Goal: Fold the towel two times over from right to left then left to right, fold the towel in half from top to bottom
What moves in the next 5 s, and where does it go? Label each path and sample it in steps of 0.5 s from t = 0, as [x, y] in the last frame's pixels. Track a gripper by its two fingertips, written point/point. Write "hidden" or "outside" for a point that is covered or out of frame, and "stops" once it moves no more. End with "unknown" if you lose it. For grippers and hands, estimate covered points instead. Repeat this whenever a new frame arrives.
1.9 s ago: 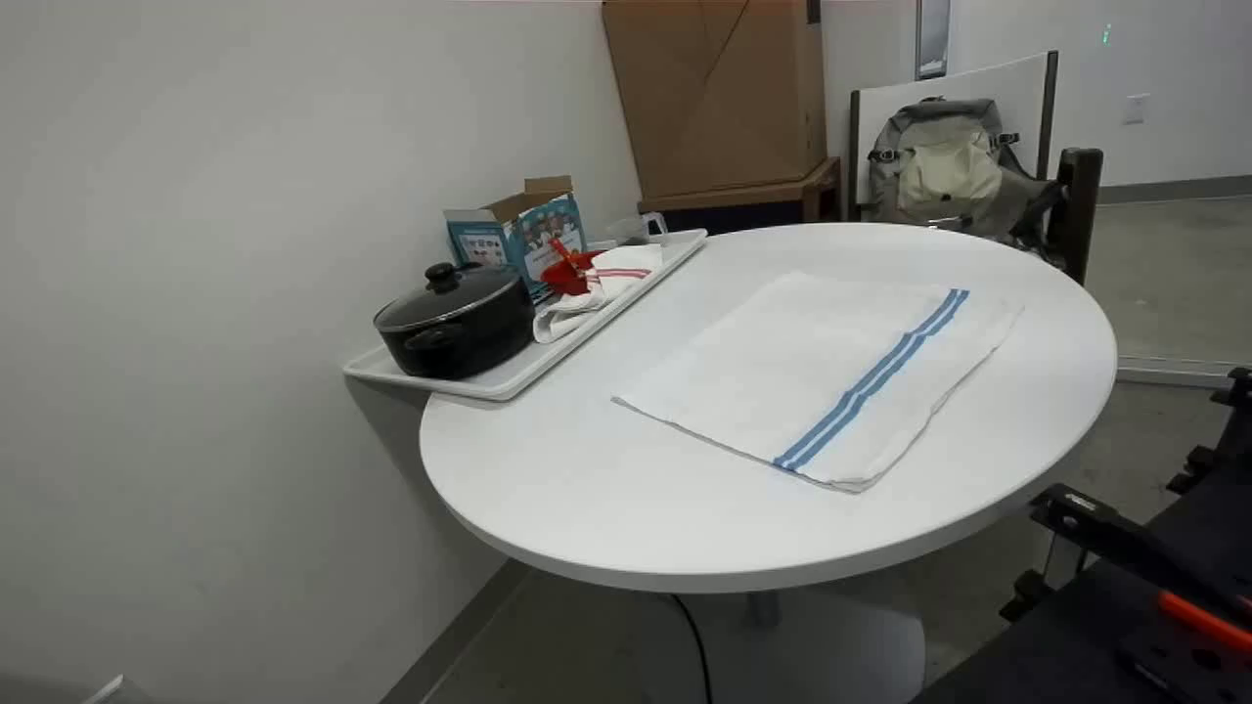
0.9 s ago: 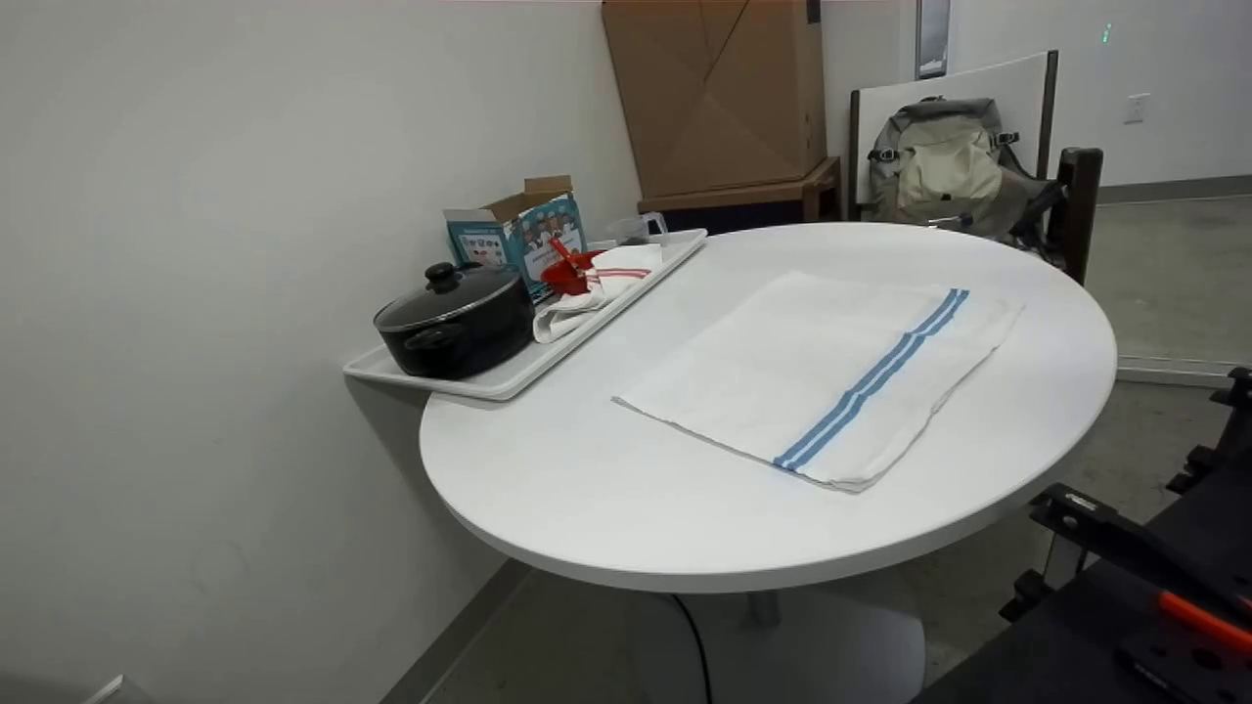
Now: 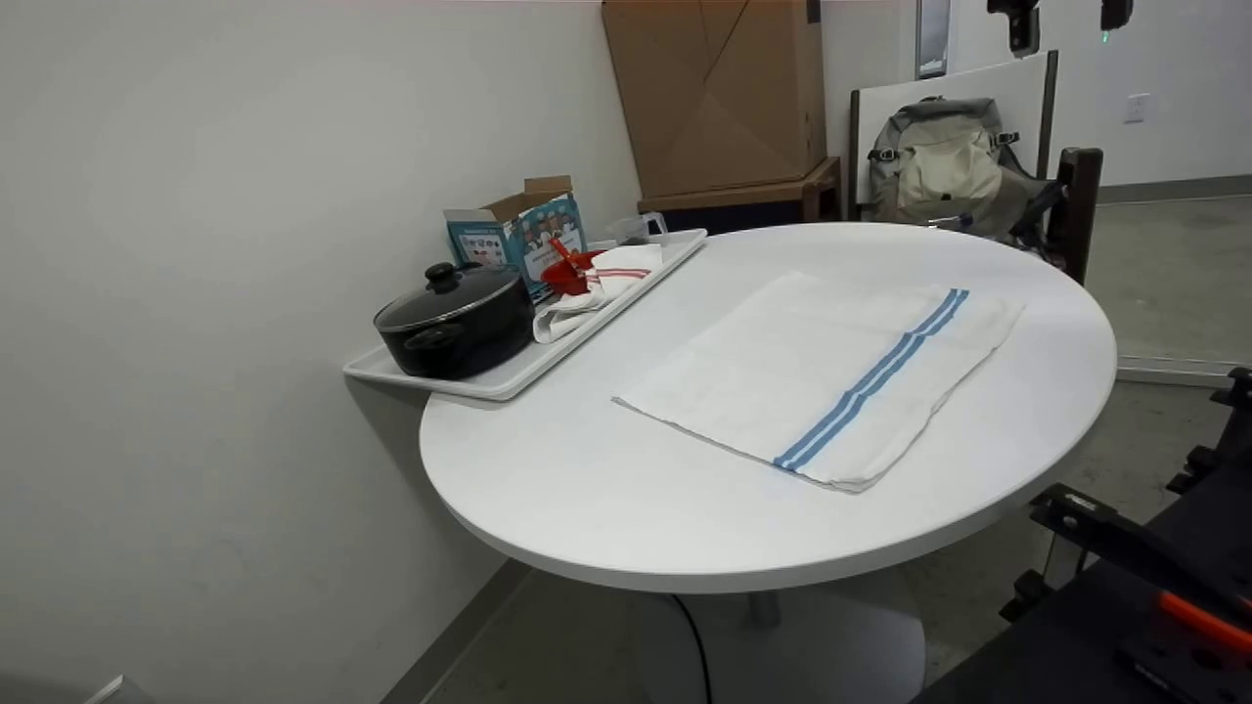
white towel with blue stripes: [826, 368] [826, 368] [826, 368] [826, 368] [826, 367] [828, 366] [846, 356] [881, 334] [892, 330] [883, 351] [903, 367]
gripper: [1114, 29]/[1033, 58] [1074, 133]/[999, 156] [1072, 218]/[999, 240] [1052, 261]/[984, 283] [1019, 296]/[972, 310] [982, 297]/[974, 300] [975, 280]/[970, 281] [1003, 210]/[997, 211] [949, 244]/[944, 245] [888, 299]/[884, 300] [954, 303]/[952, 304]

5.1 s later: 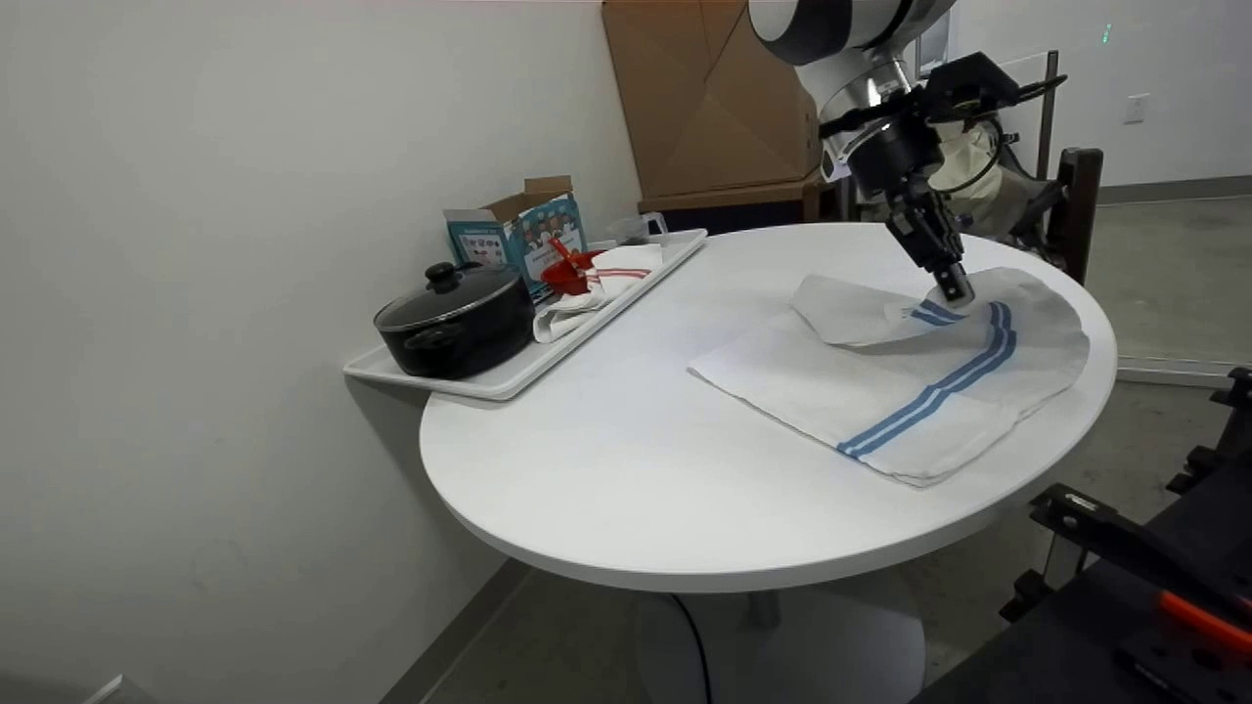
gripper: [967, 303]/[966, 304] [1019, 299]/[1020, 302] [996, 285]/[993, 298] [993, 264]/[977, 289] [952, 283]/[940, 320] [935, 322]/[922, 368] [924, 370]/[920, 428] [884, 391]/[879, 461] [894, 414]/[896, 496] [914, 421]/[918, 508] [927, 431]/[927, 520]

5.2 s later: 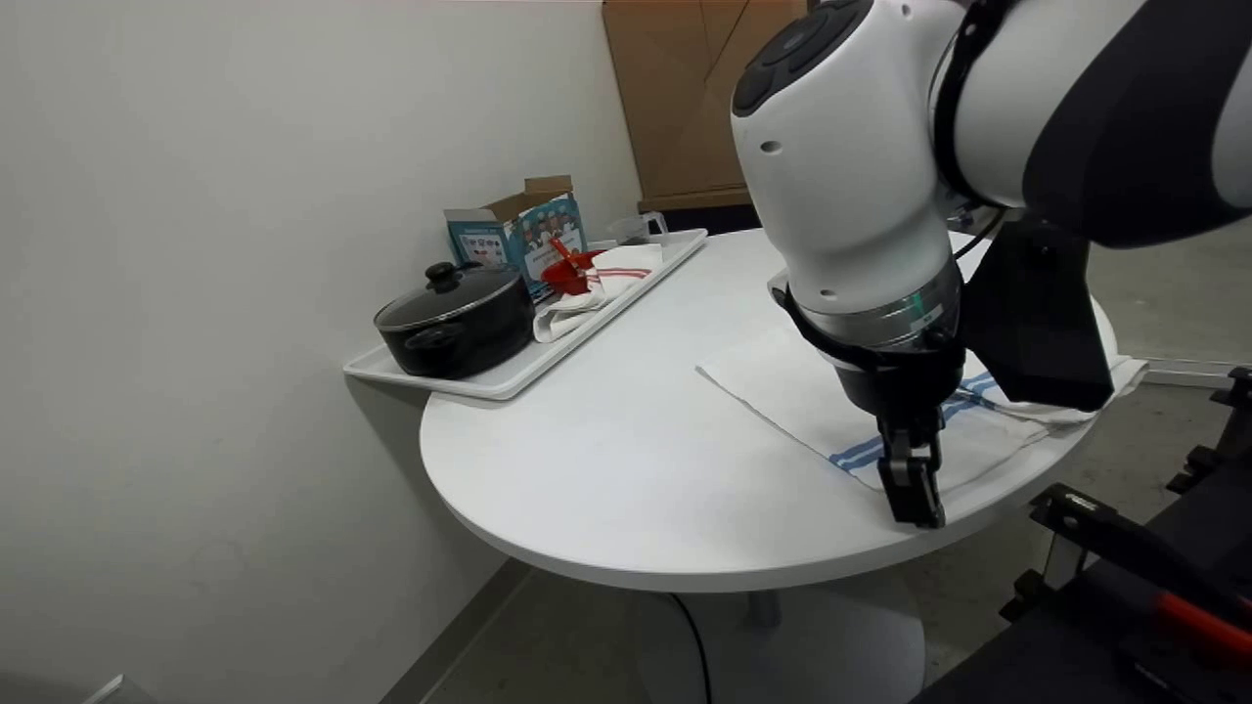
white towel with blue stripes: [917, 389] [917, 389] [917, 385] [913, 379] [910, 366] [912, 349] [934, 313] [988, 309] [1064, 319] [1039, 343] [1037, 344]
gripper: [925, 433]/[923, 522] [911, 437]/[905, 510] [903, 463]/[901, 486] [882, 449]/[879, 457] [888, 364]/[883, 368] [898, 297]/[892, 301] [959, 227]/[953, 231] [1073, 237]/[1065, 241] [1189, 258]/[1176, 262] [1233, 273]/[1156, 297] [1207, 262]/[1107, 301]

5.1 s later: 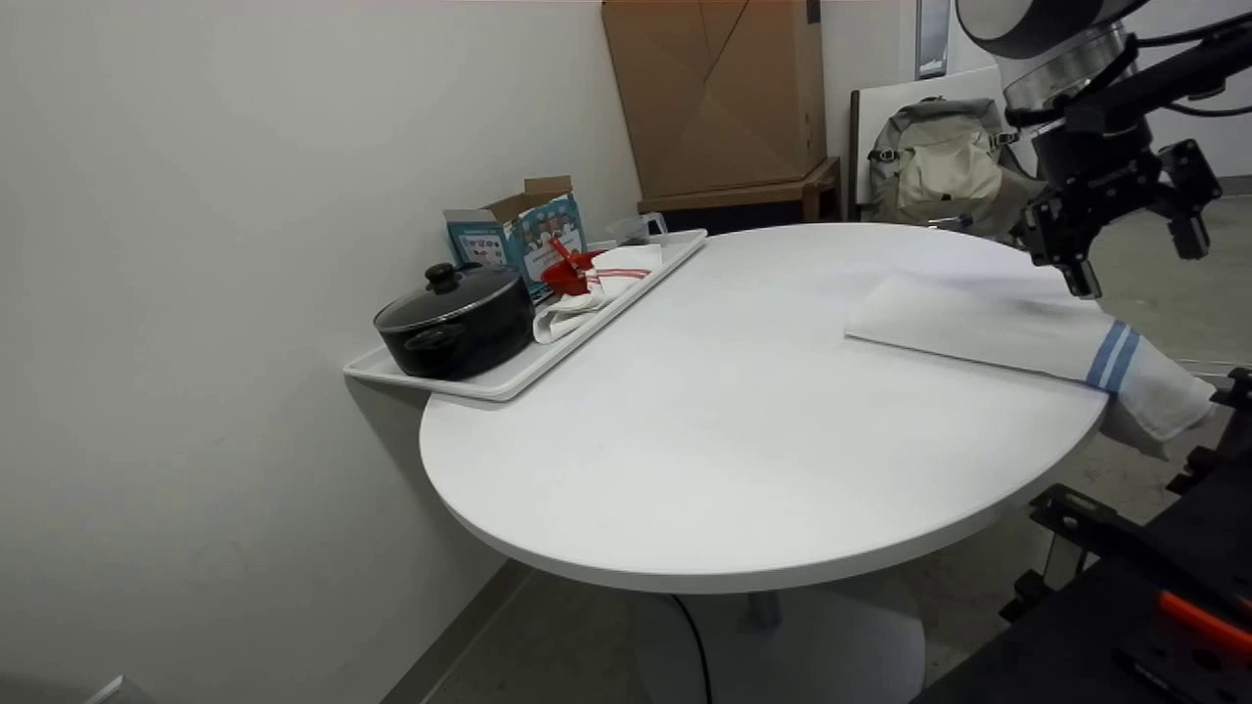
gripper: [1192, 258]/[1097, 298] [1090, 208]/[1014, 245] [1000, 192]/[935, 224] [965, 231]/[894, 257] [940, 247]/[868, 264] [929, 253]/[858, 269] [920, 259]/[851, 274] [929, 257]/[858, 277] [934, 268]/[862, 290] stops

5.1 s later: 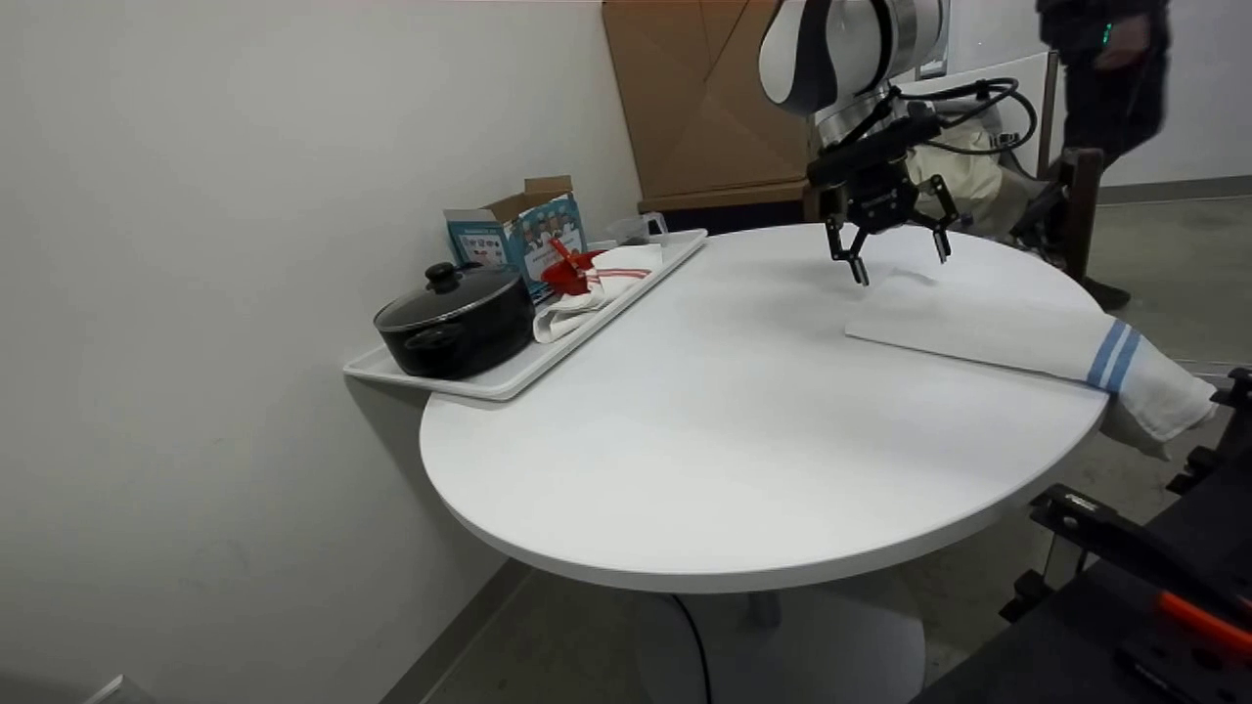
white towel with blue stripes: [1037, 344] [1039, 346] [1018, 342] [995, 337] [928, 320] [840, 287] [791, 268] [795, 277] [814, 293] [829, 291] [857, 279]
gripper: [943, 261]/[871, 284] [935, 313]/[864, 335] [915, 332]/[880, 343] [877, 328]/[871, 330] [817, 292]/[810, 294] [773, 231]/[767, 233] [745, 182]/[740, 184] [763, 239]/[758, 241] [796, 300]/[791, 302] [816, 281]/[810, 284] [847, 232]/[841, 236]

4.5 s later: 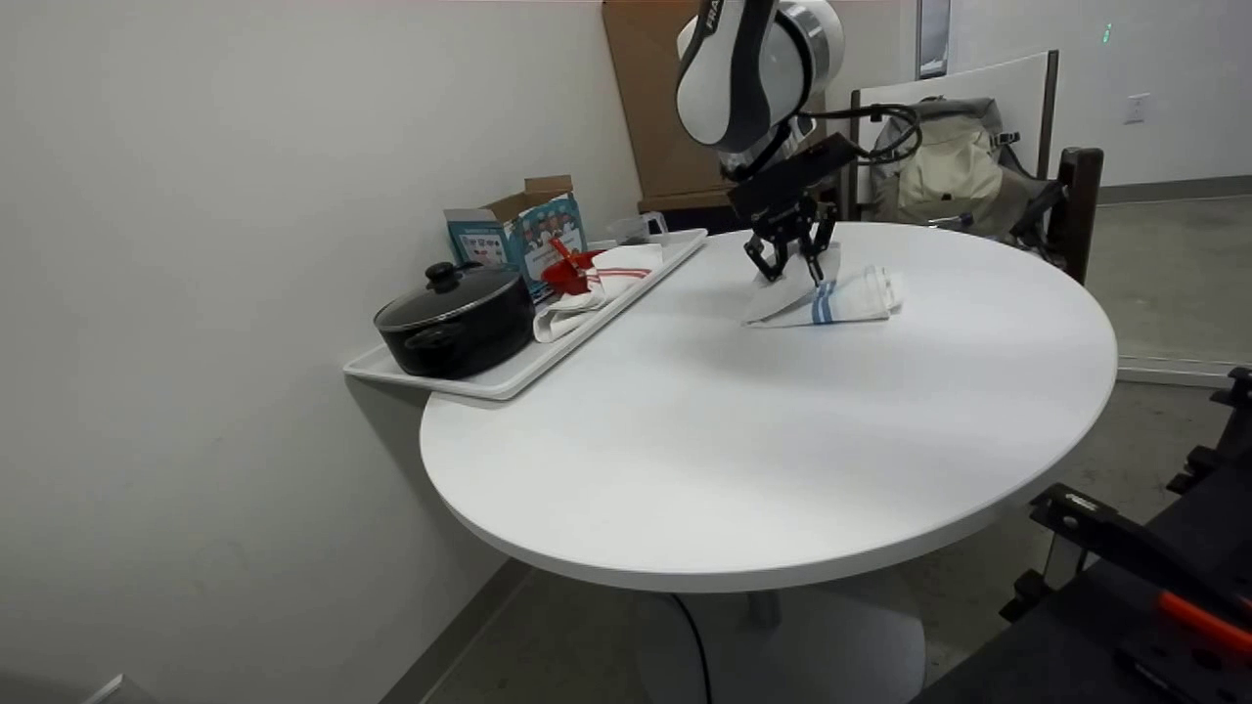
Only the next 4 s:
white towel with blue stripes: [827, 291] [856, 279] [873, 274] [902, 260] [931, 246] [957, 235] [966, 239] [975, 243] [982, 246]
gripper: [815, 285]/[809, 287] [846, 234]/[840, 238] [862, 212]/[857, 217] [872, 205]/[869, 210] [898, 196]/[896, 201] [992, 174]/[989, 183] [1056, 127]/[1045, 158] [1063, 91]/[1034, 131] [1035, 61]/[976, 104]

